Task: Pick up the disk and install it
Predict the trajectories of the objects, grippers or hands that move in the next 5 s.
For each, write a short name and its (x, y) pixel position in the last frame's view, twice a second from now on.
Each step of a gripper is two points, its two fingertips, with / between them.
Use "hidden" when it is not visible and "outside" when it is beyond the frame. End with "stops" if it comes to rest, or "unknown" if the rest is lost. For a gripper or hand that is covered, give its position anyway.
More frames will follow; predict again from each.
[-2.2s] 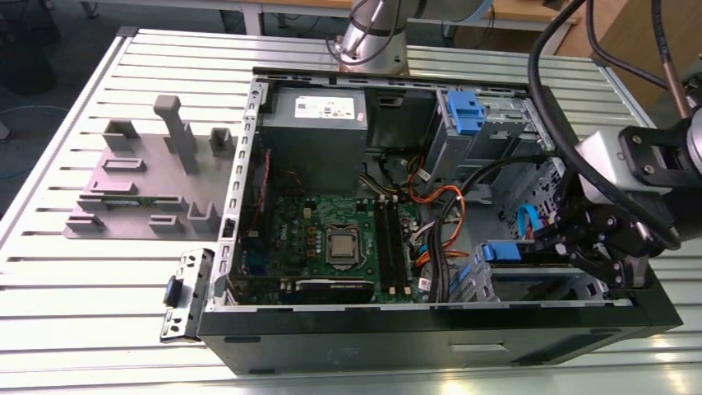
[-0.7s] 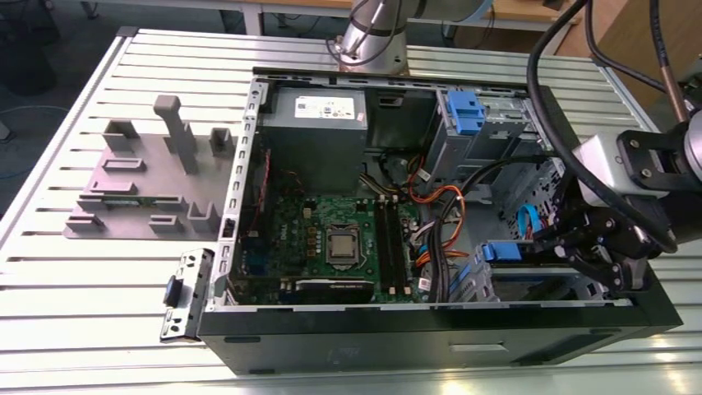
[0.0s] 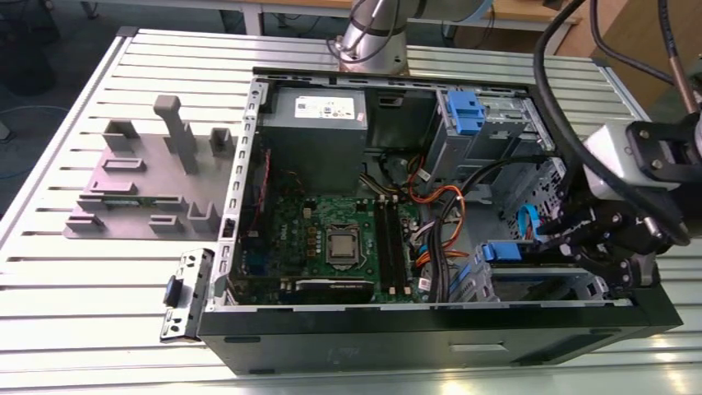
gripper: (545, 232)/(548, 246) (549, 227)/(552, 241) (546, 231)/(547, 232) (545, 232)/(545, 233) (546, 234)/(546, 234) (545, 237)/(545, 238) (543, 240)/(543, 240) (543, 240)/(543, 240) (550, 237)/(550, 237) (557, 235)/(557, 235) (565, 229)/(565, 230)

